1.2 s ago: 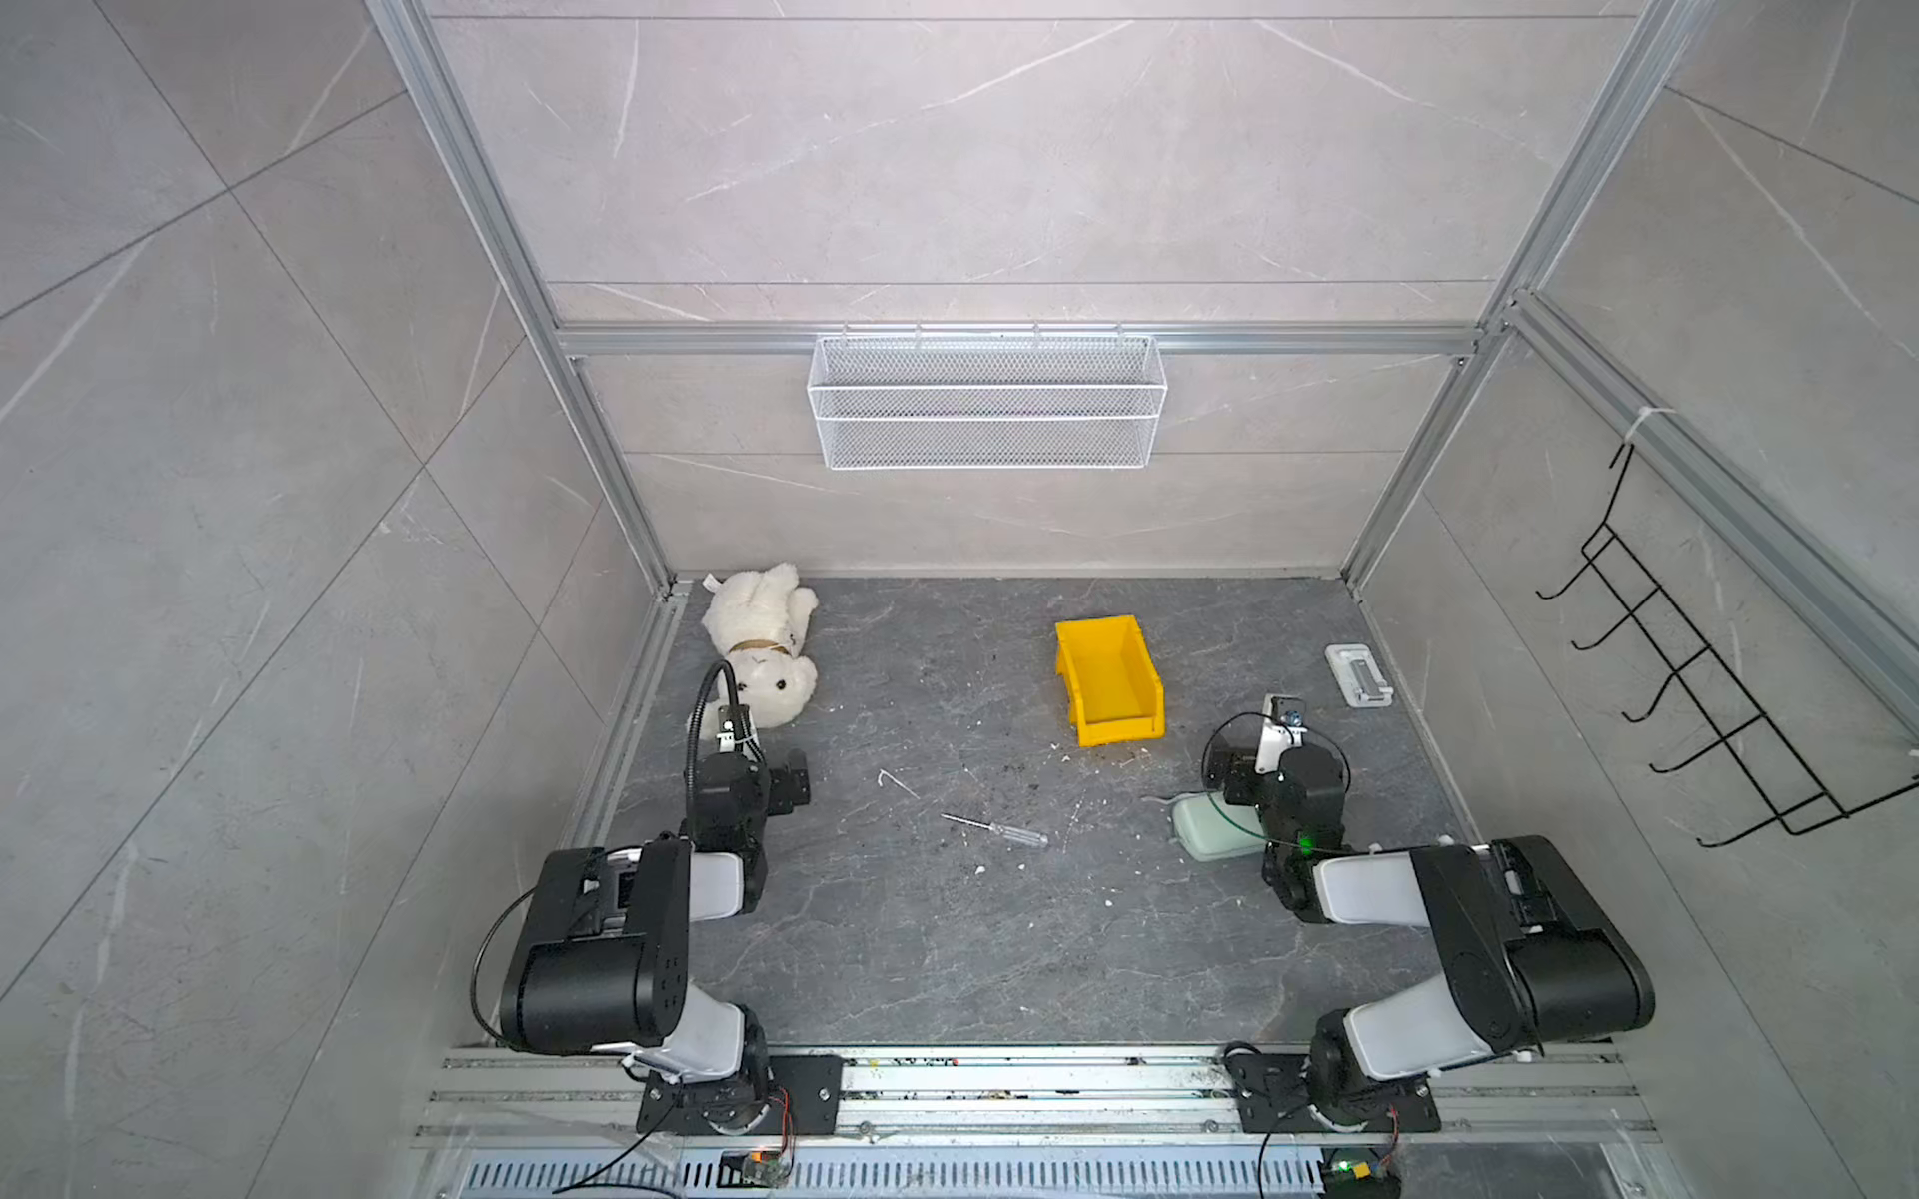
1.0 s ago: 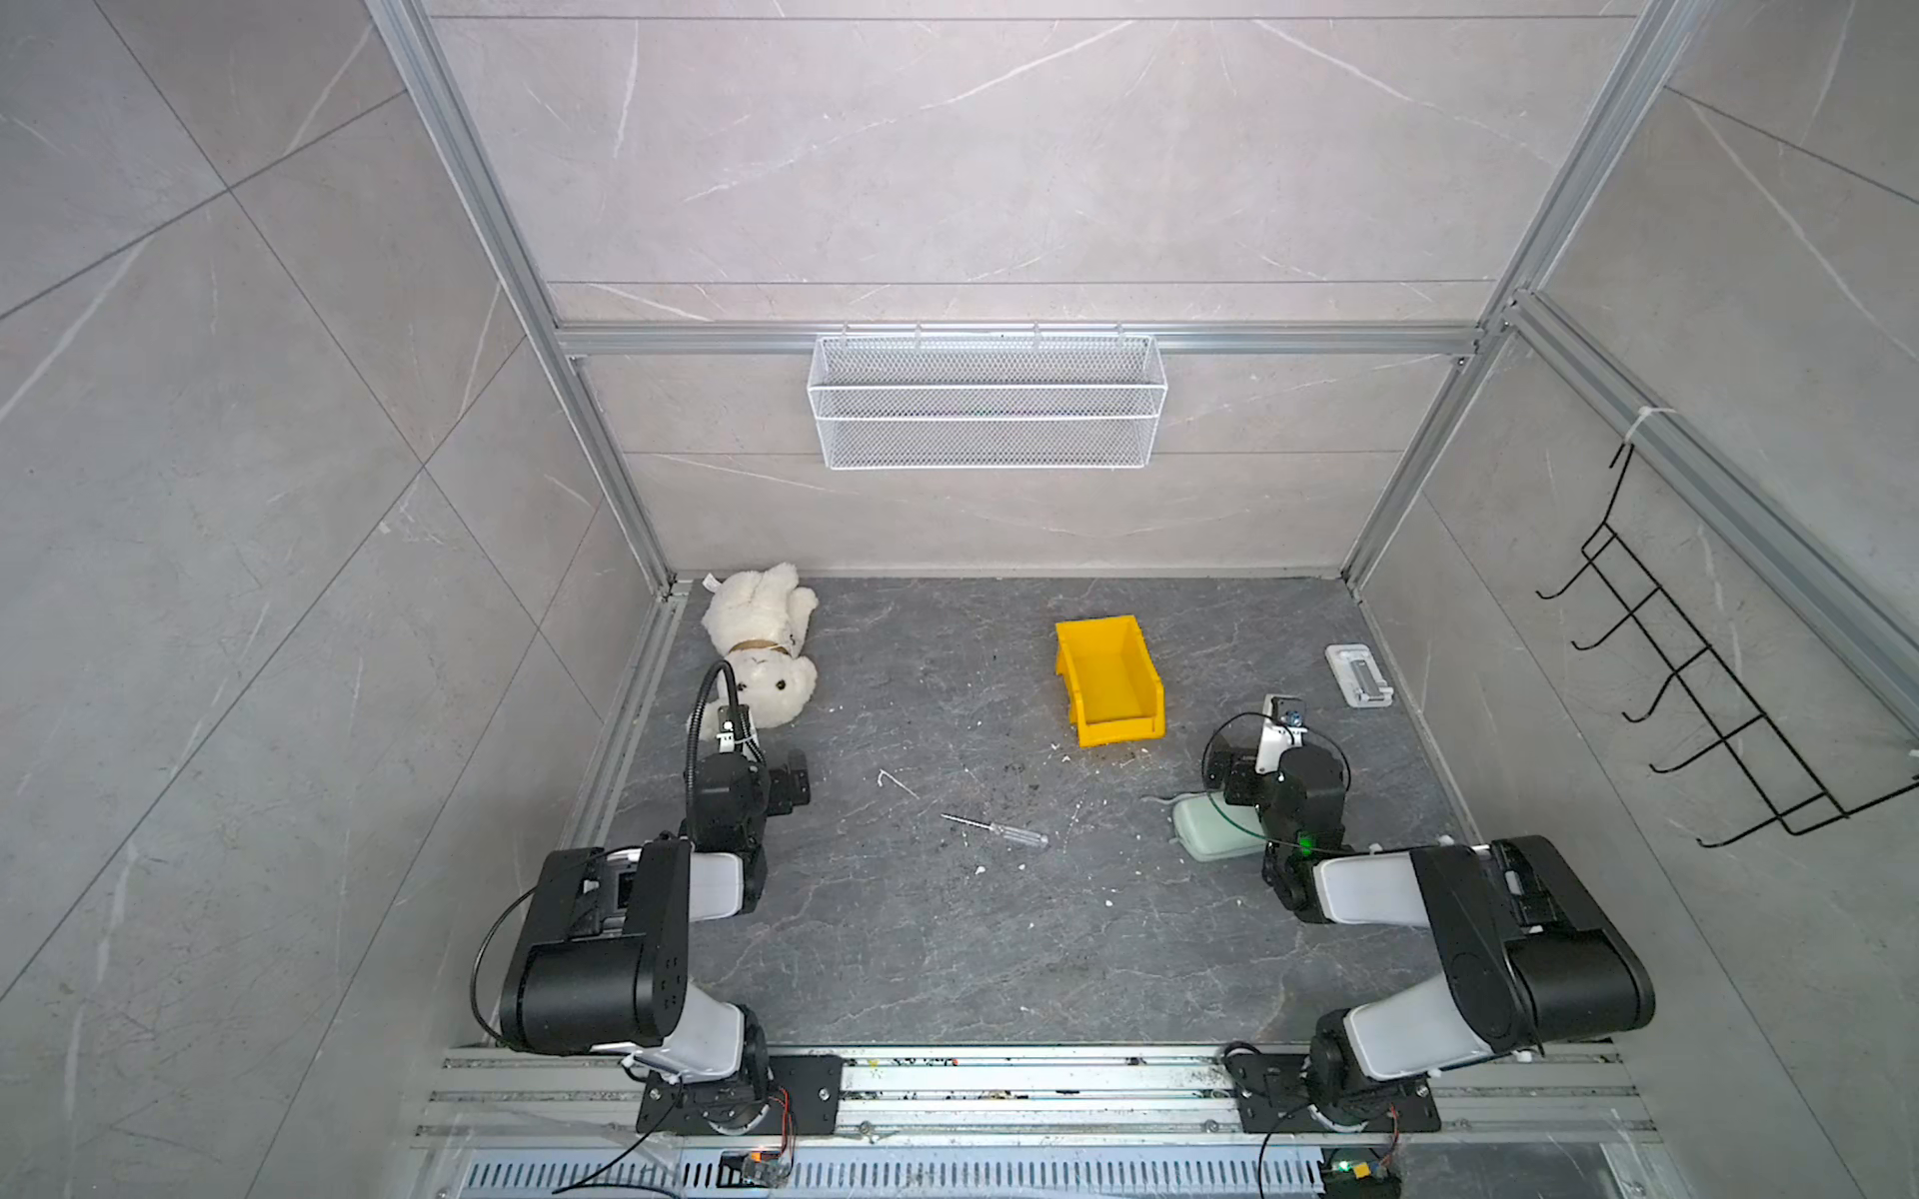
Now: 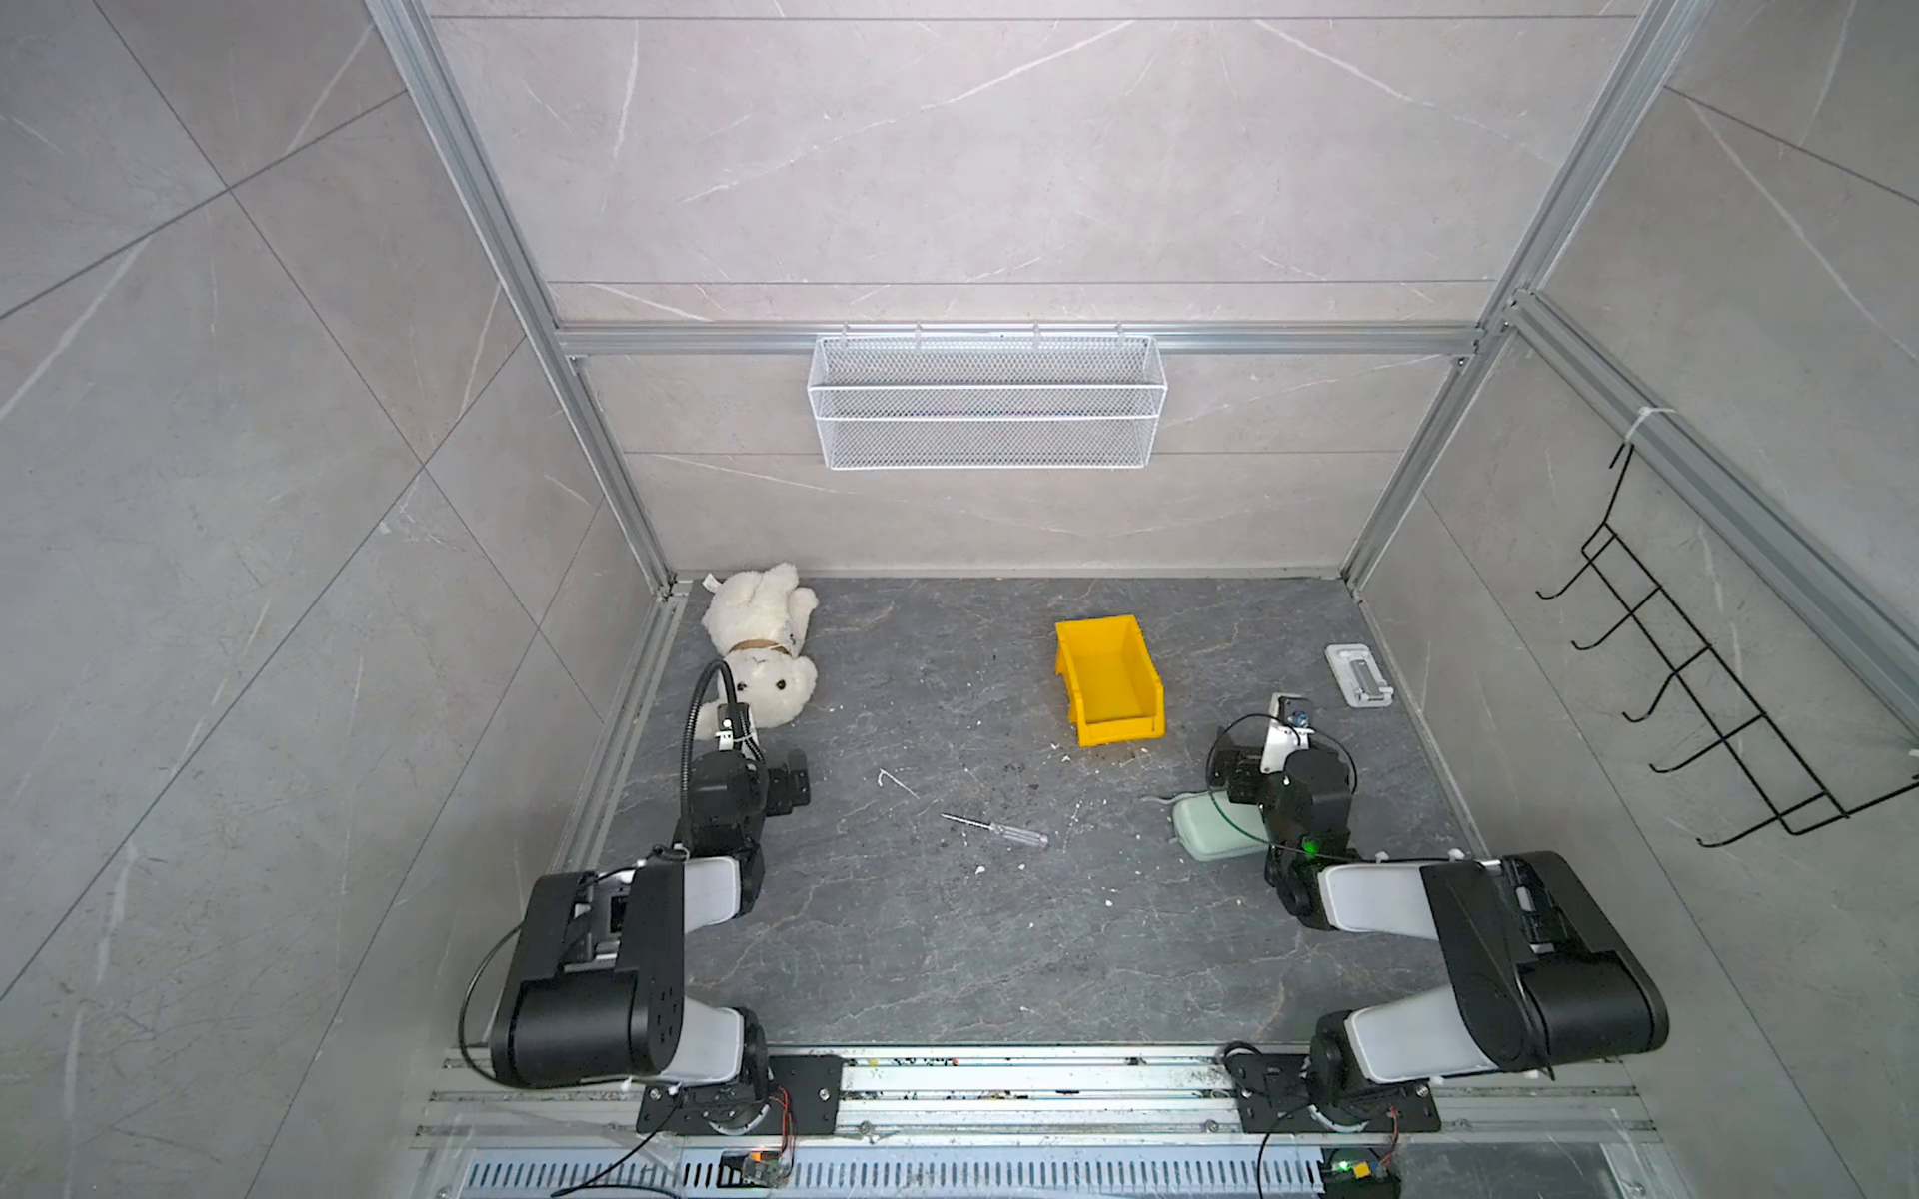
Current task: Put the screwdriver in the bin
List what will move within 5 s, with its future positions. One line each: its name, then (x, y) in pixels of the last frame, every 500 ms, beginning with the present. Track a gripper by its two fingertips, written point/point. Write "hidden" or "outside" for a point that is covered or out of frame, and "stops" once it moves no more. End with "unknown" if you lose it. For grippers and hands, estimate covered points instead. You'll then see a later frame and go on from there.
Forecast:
clear-handled screwdriver: (1002, 830) (1002, 830) (1002, 830) (1002, 830) (1002, 830) (1002, 830) (1005, 825) (1011, 793) (1017, 745) (1072, 683) (1126, 654)
left gripper: (804, 773)/(801, 797) (807, 734)/(805, 760) (845, 779)/(816, 838) (868, 831)/(825, 893) (879, 860)/(831, 920) (882, 860)/(831, 920) (884, 860)/(831, 920) (903, 853)/(848, 910) (935, 841)/(876, 894) (986, 807)/(938, 852) (1037, 760)/(993, 806)
right gripper: (1217, 761)/(1223, 788) (1204, 707)/(1210, 742) (1115, 719)/(1145, 765) (1046, 801)/(1084, 840) (1009, 857)/(1046, 890) (1011, 848)/(1042, 878) (1019, 840)/(1042, 864) (1030, 819)/(1049, 839) (1042, 784)/(1058, 803) (1085, 727)/(1099, 745) (1127, 691)/(1138, 707)

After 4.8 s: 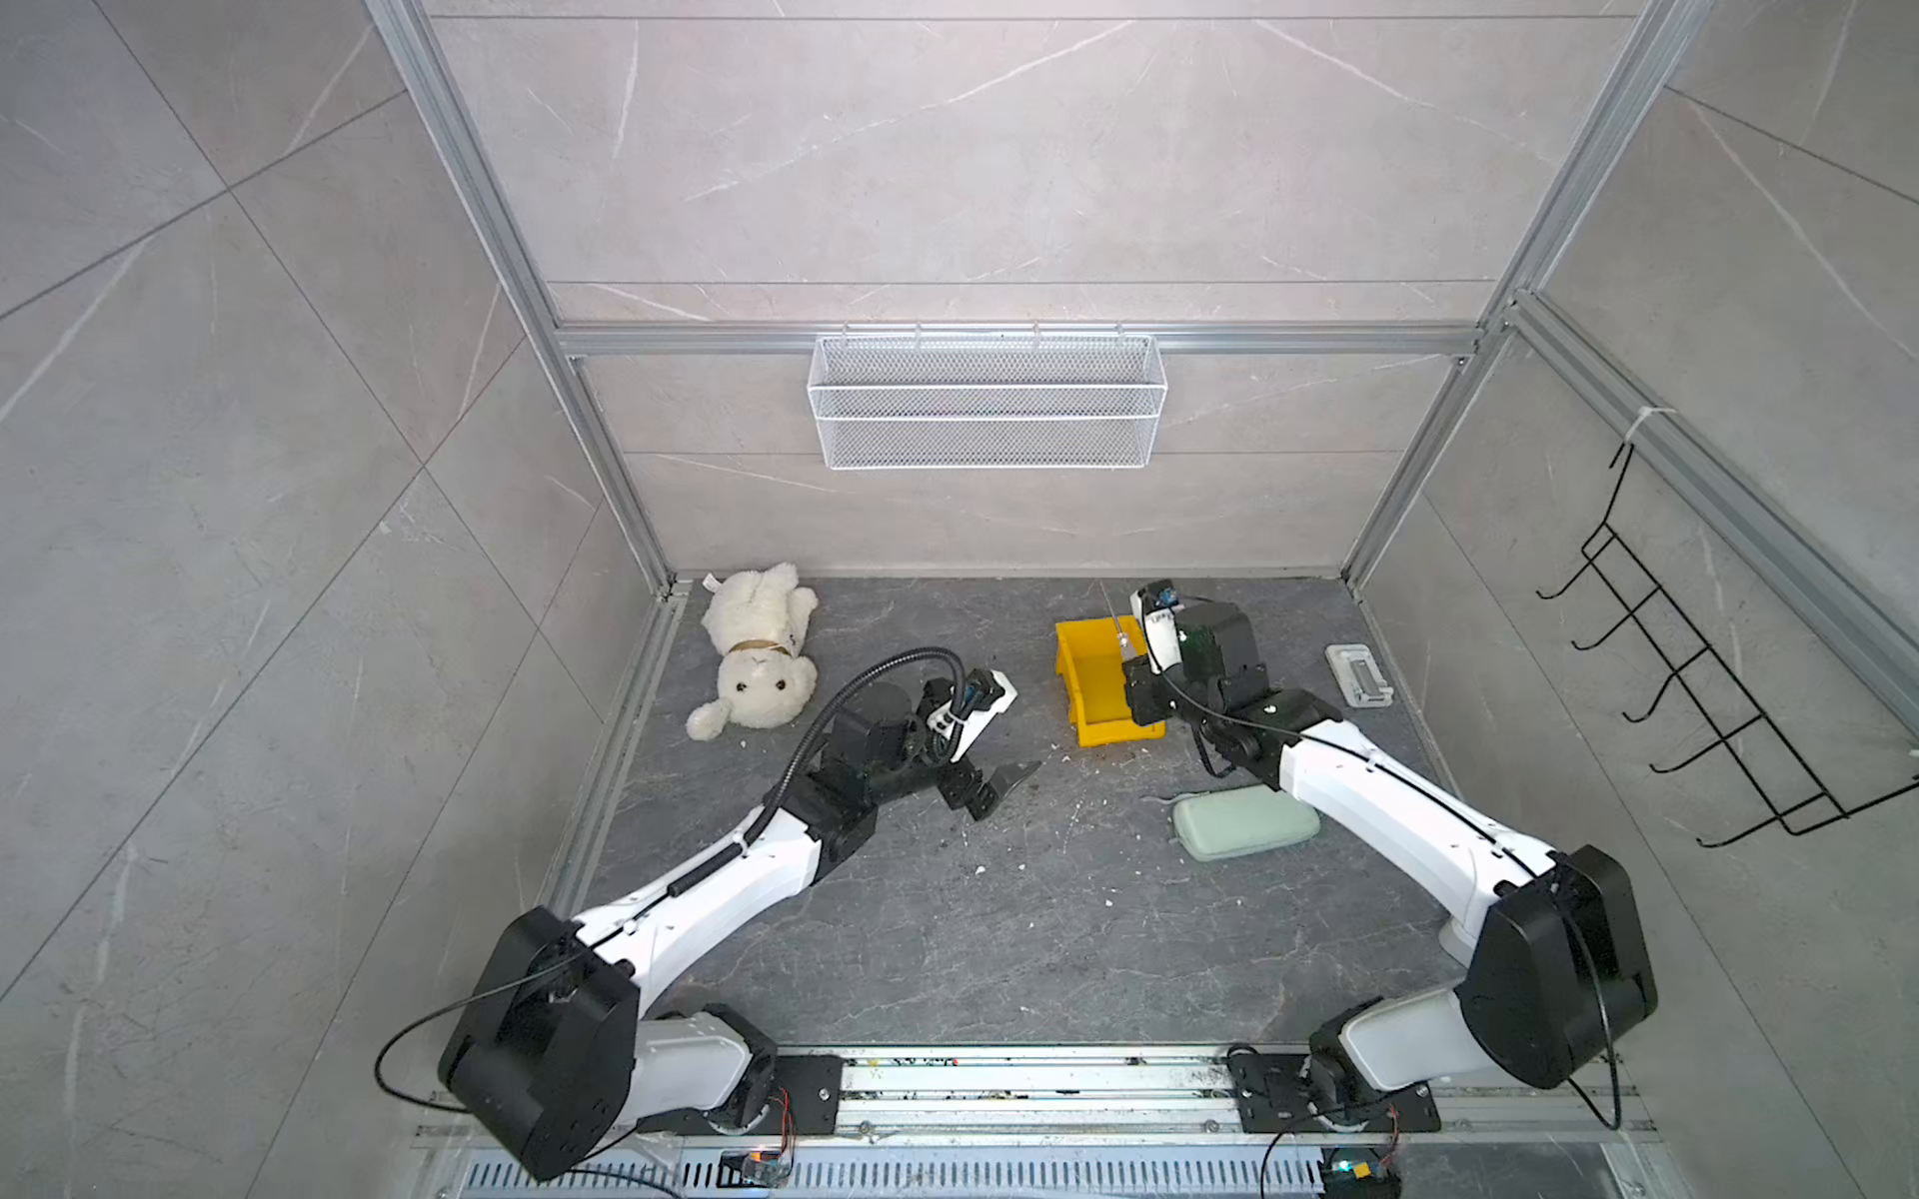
left gripper: (1031, 767)/(987, 812) (1046, 749)/(1002, 797) (1046, 752)/(999, 802) (1028, 750)/(983, 803) (997, 747)/(957, 802) (966, 744)/(932, 801) (948, 745)/(918, 802) (933, 747)/(907, 804) (918, 749)/(896, 806) (875, 759)/(861, 806) (826, 771)/(820, 806)
right gripper: (1130, 692)/(1142, 707) (1121, 689)/(1130, 707) (1113, 692)/(1120, 710) (1108, 691)/(1115, 712) (1106, 689)/(1114, 714) (1104, 687)/(1113, 716) (1103, 685)/(1112, 716) (1103, 683)/(1112, 715) (1103, 681)/(1112, 714) (1136, 715)/(1145, 746) (1177, 759)/(1186, 787)

